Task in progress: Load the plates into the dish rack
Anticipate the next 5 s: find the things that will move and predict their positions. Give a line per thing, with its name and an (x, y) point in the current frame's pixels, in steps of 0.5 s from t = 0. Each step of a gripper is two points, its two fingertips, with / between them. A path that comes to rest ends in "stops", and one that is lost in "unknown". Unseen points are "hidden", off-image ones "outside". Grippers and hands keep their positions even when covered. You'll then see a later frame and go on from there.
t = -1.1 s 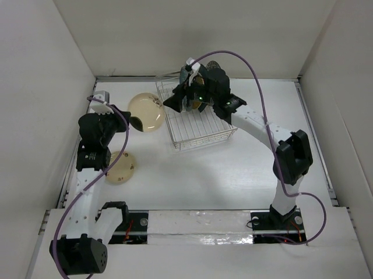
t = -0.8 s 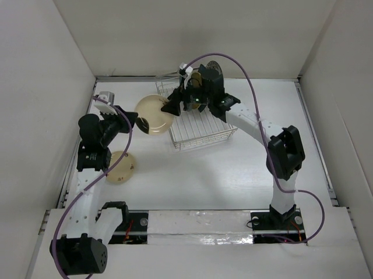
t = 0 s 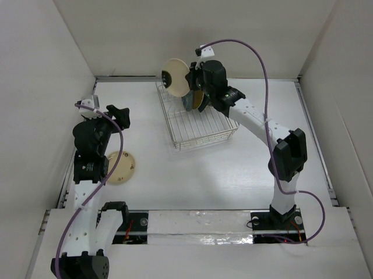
cream plate with dark patch: (176, 77) (181, 76) (178, 85) (180, 88) hidden hidden hidden hidden (182, 95) stops
robot's left gripper: (112, 110)/(127, 108) (114, 111)/(128, 109) (117, 111)/(131, 109) (117, 111)/(131, 110) (118, 111)/(131, 110) (118, 111)/(132, 110) (119, 111)/(132, 110) (119, 111)/(132, 110) (122, 110)/(123, 110) (117, 109)/(122, 108) (117, 109)/(122, 108)
robot's right gripper: (186, 76)/(187, 76) (186, 80)/(186, 80) (187, 83)/(188, 83) (186, 86)/(186, 86) (186, 86)/(187, 86) (192, 86)/(192, 86) (189, 90)/(189, 90) (182, 95)/(192, 93) (142, 117)/(142, 117) (129, 153)/(135, 147) (131, 160)/(131, 159)

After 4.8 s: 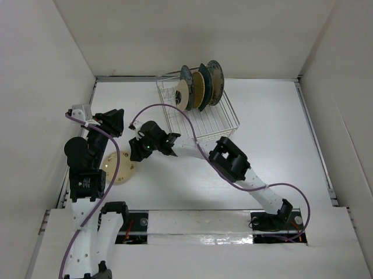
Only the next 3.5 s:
cream plate with small motifs: (119, 167) (119, 173) (140, 107) (164, 95) (174, 90) hidden (171, 98) (171, 98)
robot's left gripper: (117, 109)/(122, 108) (115, 109)/(121, 108) (114, 109)/(120, 109) (115, 109)/(121, 109) (116, 109)/(122, 109) (116, 109)/(122, 109) (116, 109)/(124, 109) (120, 110)/(132, 111)
robot's right gripper: (131, 159)/(135, 155) (130, 160)/(130, 160) (169, 79)/(169, 79) (190, 71)/(190, 71) (189, 82)/(189, 82) (177, 95)/(179, 95) (175, 101)/(188, 96) (227, 86)/(247, 87)

